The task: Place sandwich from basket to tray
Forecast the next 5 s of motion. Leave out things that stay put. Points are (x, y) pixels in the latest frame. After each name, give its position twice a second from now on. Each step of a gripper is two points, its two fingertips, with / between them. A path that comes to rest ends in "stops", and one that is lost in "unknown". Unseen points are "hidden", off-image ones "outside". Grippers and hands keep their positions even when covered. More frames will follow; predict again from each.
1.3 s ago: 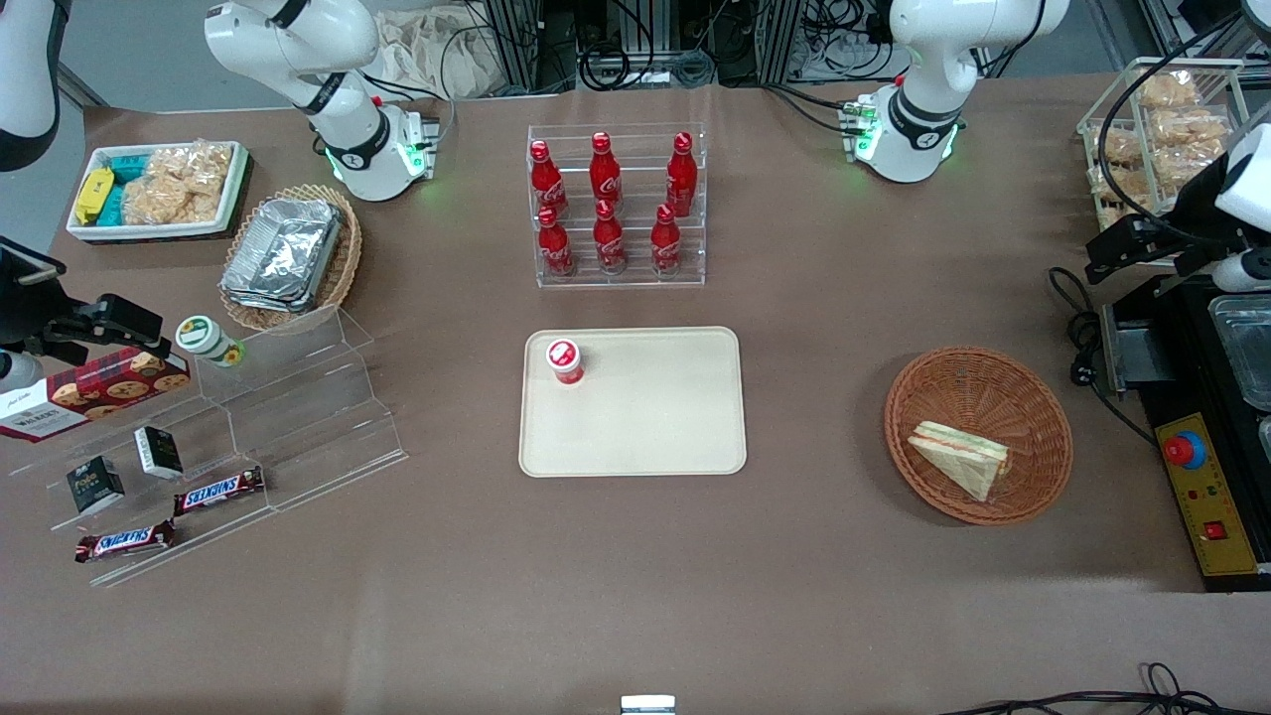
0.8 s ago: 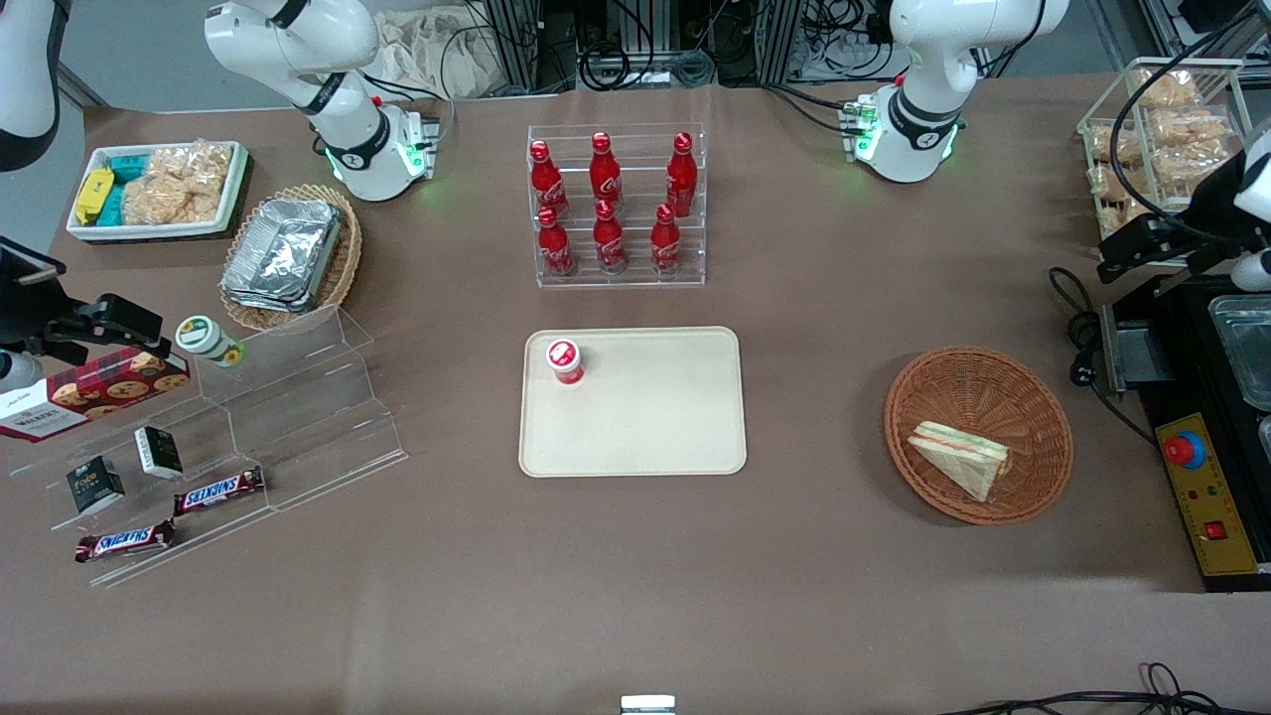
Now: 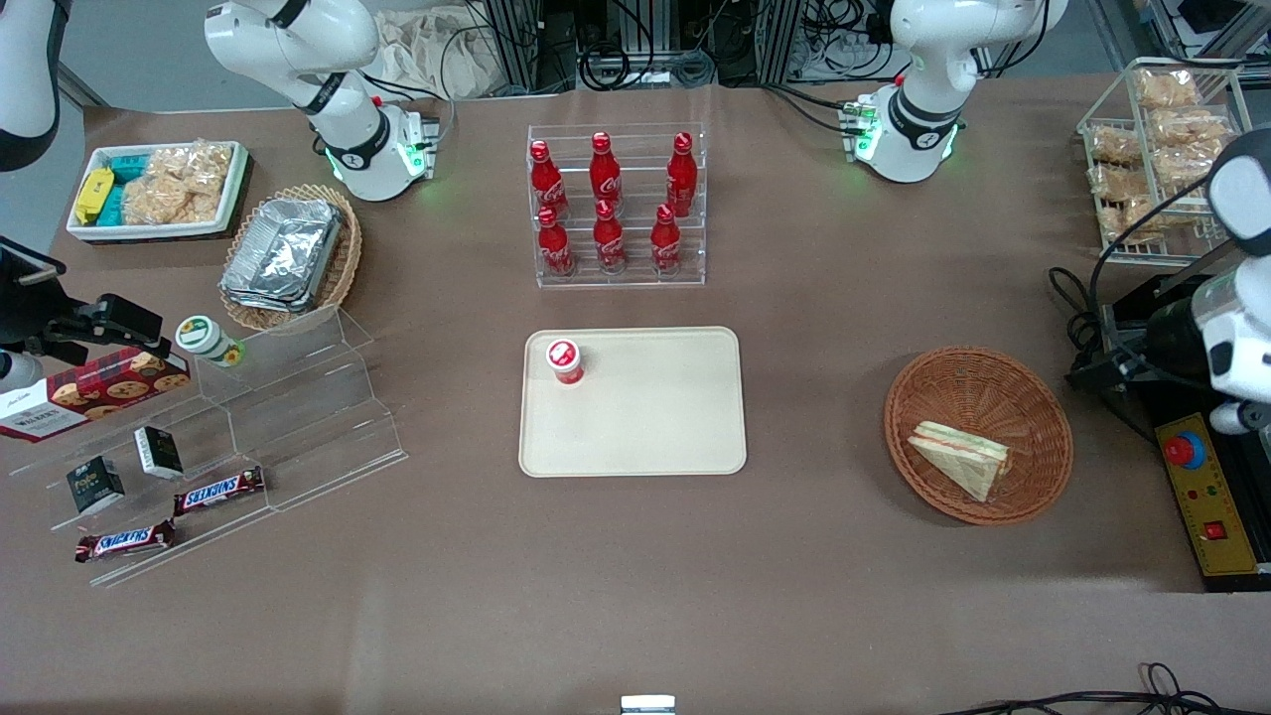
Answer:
wrapped triangular sandwich: (961, 459) (961, 459) (961, 459) (962, 460) (984, 437) (913, 376) (818, 312) hidden hidden hidden hidden
gripper: (1081, 394)/(1132, 362) (1023, 468)/(1057, 427) (983, 489)/(1014, 448) (981, 486)/(998, 462) (1015, 456)/(1022, 449) (995, 373)/(1003, 368) (827, 285)/(837, 282) (744, 331)/(753, 329) (691, 380)/(699, 378) (690, 403)/(697, 401) (681, 412)/(707, 403)

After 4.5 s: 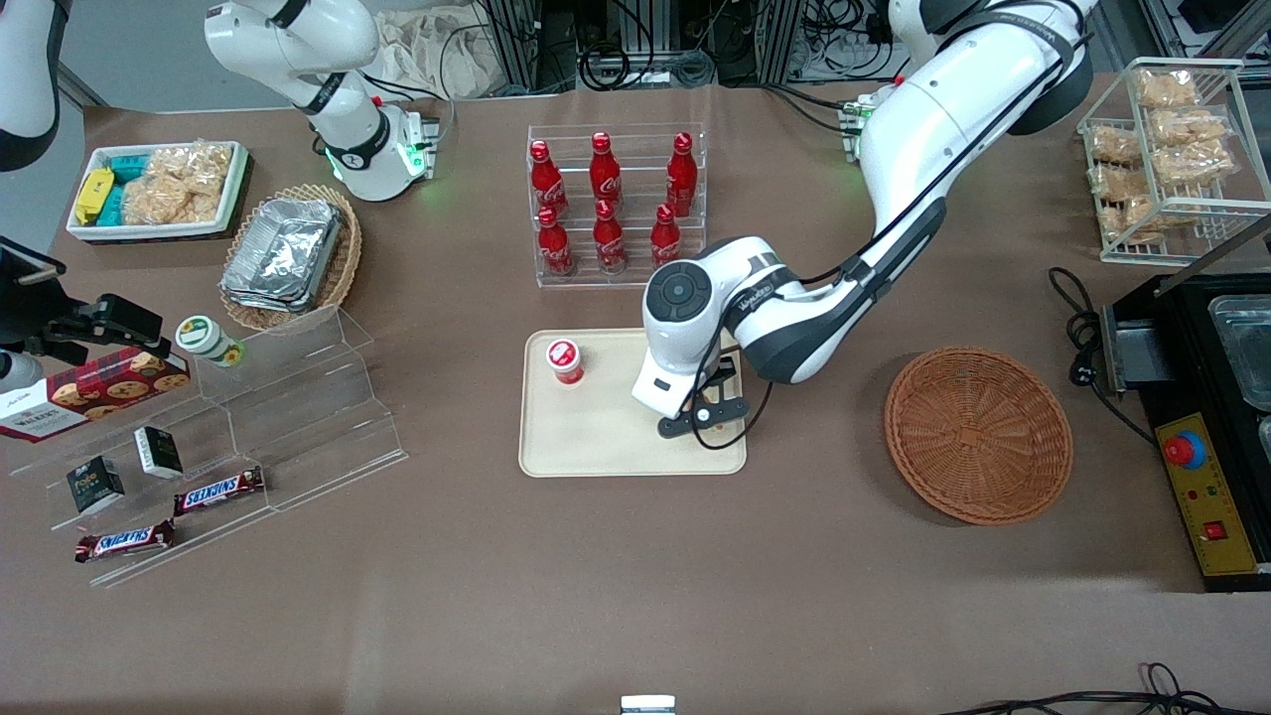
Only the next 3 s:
gripper: (691, 402)/(698, 400) (683, 411)/(705, 403) (695, 437)/(748, 407) (826, 425)/(877, 377) (923, 433)/(982, 392) (1005, 404)/(1078, 379) (1084, 346)/(1167, 333)

